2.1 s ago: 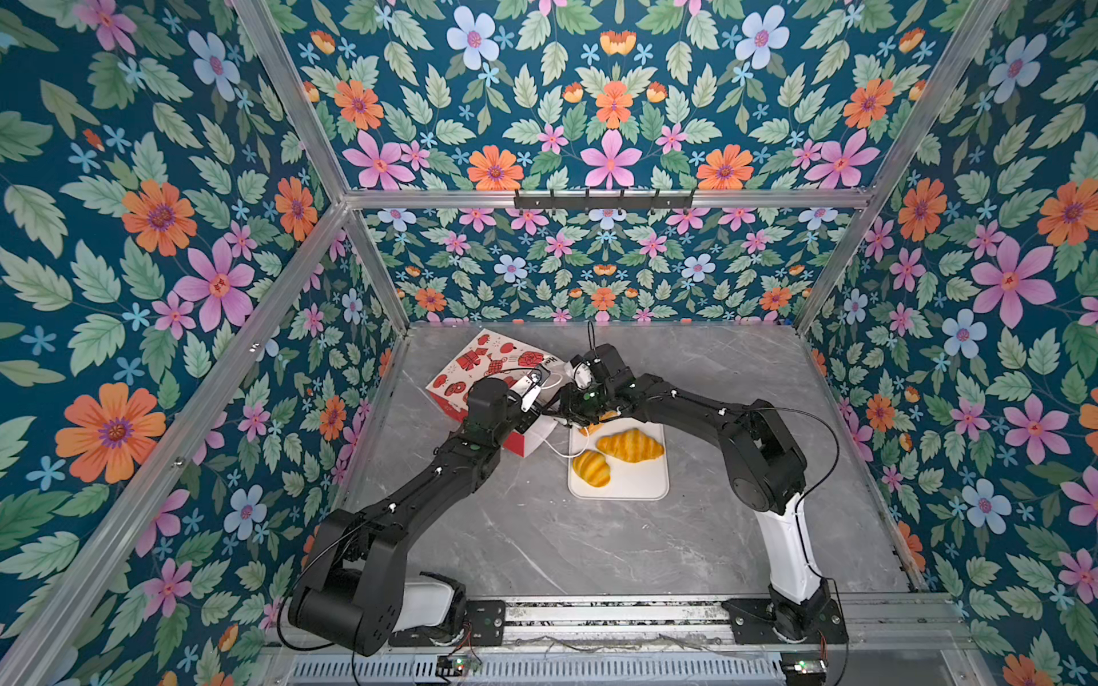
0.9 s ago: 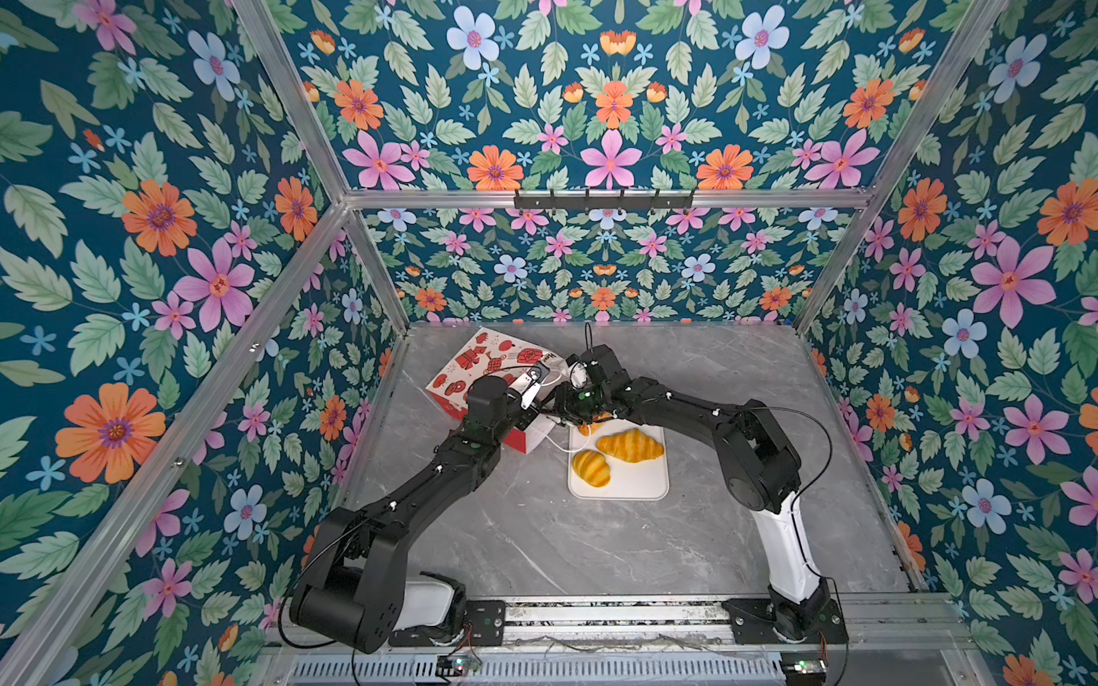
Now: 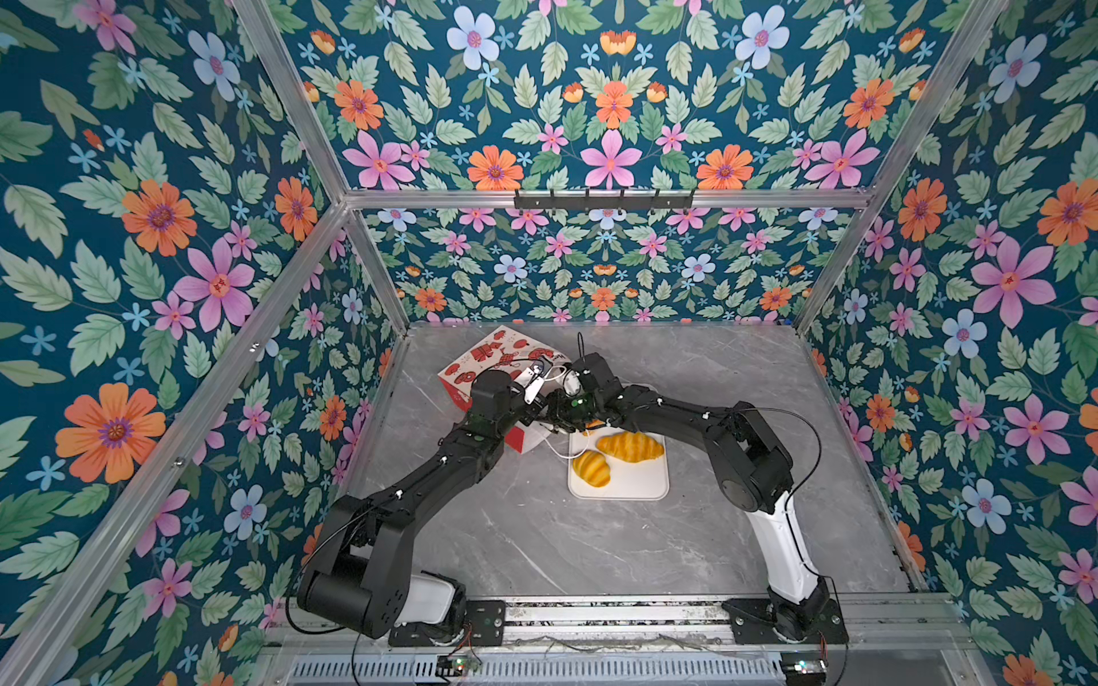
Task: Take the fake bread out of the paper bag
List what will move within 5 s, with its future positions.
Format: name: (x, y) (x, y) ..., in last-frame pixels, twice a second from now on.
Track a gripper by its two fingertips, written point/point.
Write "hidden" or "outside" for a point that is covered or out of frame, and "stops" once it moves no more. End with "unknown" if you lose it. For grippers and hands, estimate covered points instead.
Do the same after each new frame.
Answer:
ring-shaped fake bread: hidden hidden hidden hidden hidden hidden (542, 391) (569, 420) (594, 452) (626, 470) (633, 471)
metal tongs with white tips: (523, 405) (523, 401) (525, 398) (526, 397) (531, 398) (547, 406) (578, 430) (614, 459) (649, 488) (675, 511) (679, 512)
robot's right gripper: (531, 415)/(541, 420) (529, 408)/(539, 413) (530, 404)/(540, 411) (530, 396)/(538, 403) (534, 399)/(540, 404) (551, 411)/(557, 415) (576, 433)/(581, 437) (603, 450)/(608, 453) (649, 497)/(656, 499) (678, 528)/(686, 531) (677, 527)/(685, 530)

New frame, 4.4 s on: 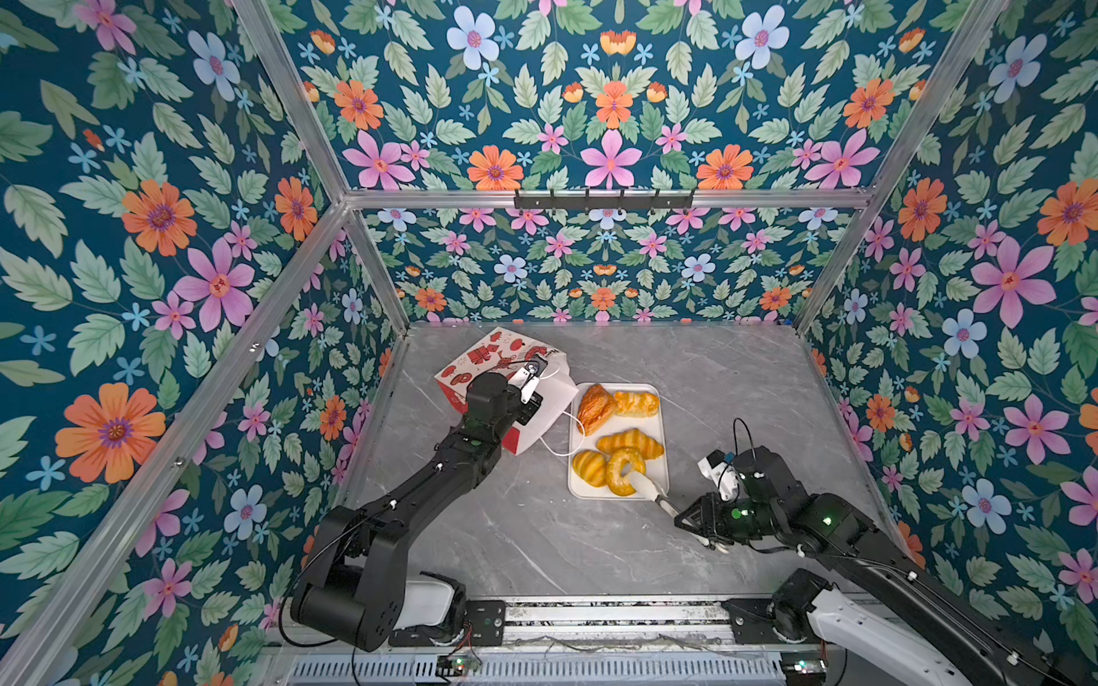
red and white paper bag: (506, 388) (505, 388) (505, 389) (503, 389) (508, 386) (528, 370) (532, 365) (535, 364) (547, 373) (551, 384) (548, 384)
ring-shaped fake bread: (624, 470) (631, 471) (639, 471) (647, 475) stops
metal tongs with white tips: (674, 511) (678, 512) (682, 513) (693, 511) (721, 489) (739, 449) (726, 432) (722, 448) stops
robot's left gripper: (529, 375)/(529, 375) (529, 378)/(529, 378) (530, 379)/(530, 379) (529, 378)/(529, 378) (526, 371)/(526, 371) (518, 344)/(518, 344) (514, 339)/(514, 339) (513, 341)/(513, 341) (521, 350)/(521, 350) (527, 362)/(527, 362) (522, 359)/(522, 359)
robot's right gripper: (674, 523)/(682, 526) (677, 528)/(685, 532) (680, 523)/(688, 527) (685, 520)/(702, 528) (710, 501)/(724, 506) (730, 459)/(746, 462) (723, 451)/(743, 454) (720, 454)/(753, 460) stops

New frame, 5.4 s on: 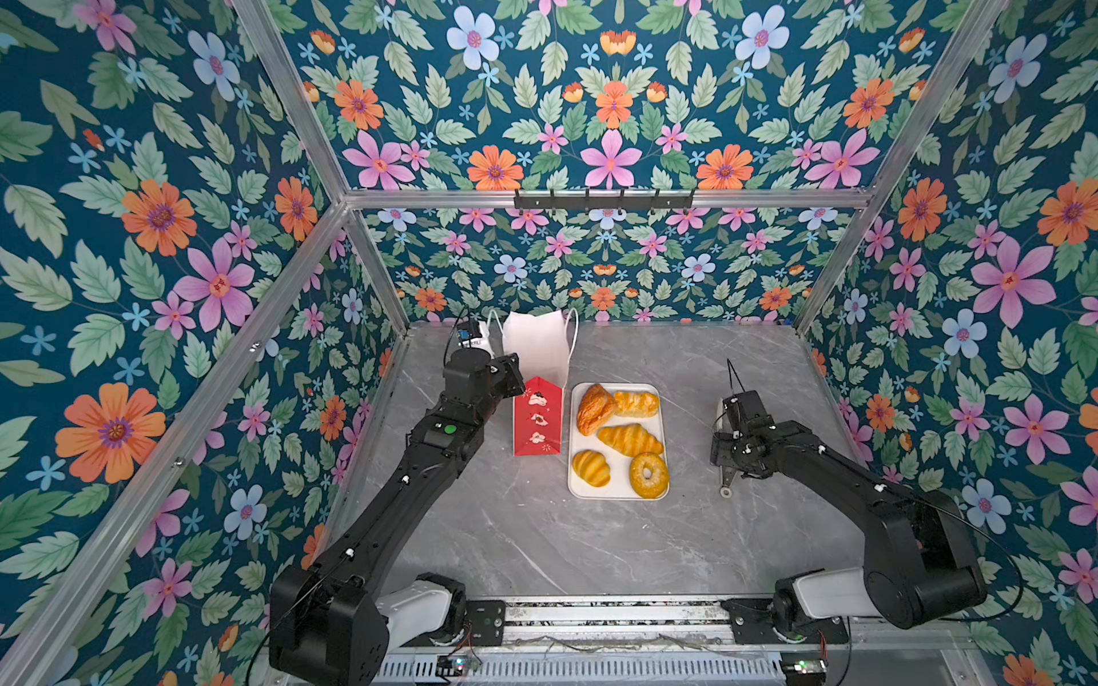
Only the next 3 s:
robot's left gripper: (506, 359)/(515, 357) (465, 353)/(508, 341) (388, 389)/(442, 373) (413, 445)/(455, 431) (422, 428)/(462, 419) (428, 420)/(468, 413) (428, 419)/(469, 412)
robot's right gripper: (716, 456)/(750, 463) (716, 456)/(750, 463) (727, 440)/(761, 448) (732, 437)/(766, 446) (733, 439)/(766, 449) (745, 431)/(779, 437) (747, 415)/(780, 421)

